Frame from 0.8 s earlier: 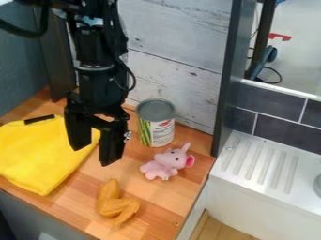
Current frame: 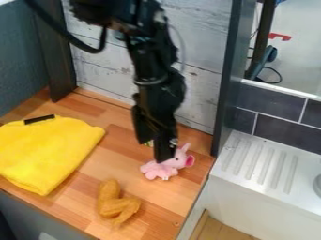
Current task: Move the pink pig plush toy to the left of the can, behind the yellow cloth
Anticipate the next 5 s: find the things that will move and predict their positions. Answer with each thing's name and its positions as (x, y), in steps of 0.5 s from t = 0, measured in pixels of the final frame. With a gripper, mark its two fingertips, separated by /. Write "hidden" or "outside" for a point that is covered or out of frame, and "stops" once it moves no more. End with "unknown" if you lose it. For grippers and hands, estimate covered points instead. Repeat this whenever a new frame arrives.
pink pig plush toy: (168, 163) (168, 163) (169, 163) (172, 165) (176, 156) (169, 117) (123, 32) (97, 37) (95, 61) (94, 84) (97, 99)
black robot gripper: (144, 141)/(165, 159) (155, 143)/(176, 165) (162, 147)/(183, 171) (164, 156)/(183, 179) (161, 157)/(176, 172) (153, 126)/(165, 135) (111, 53)/(124, 53) (88, 54)/(102, 50) (92, 74)/(106, 70) (95, 95)/(109, 91) (98, 110)/(112, 105)

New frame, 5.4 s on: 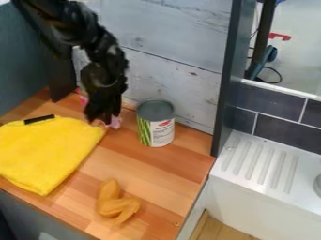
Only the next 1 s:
pink pig plush toy: (100, 110) (94, 113) (90, 113)
black robot gripper: (101, 122)/(114, 115) (95, 125)/(110, 112) (86, 115)/(103, 93)

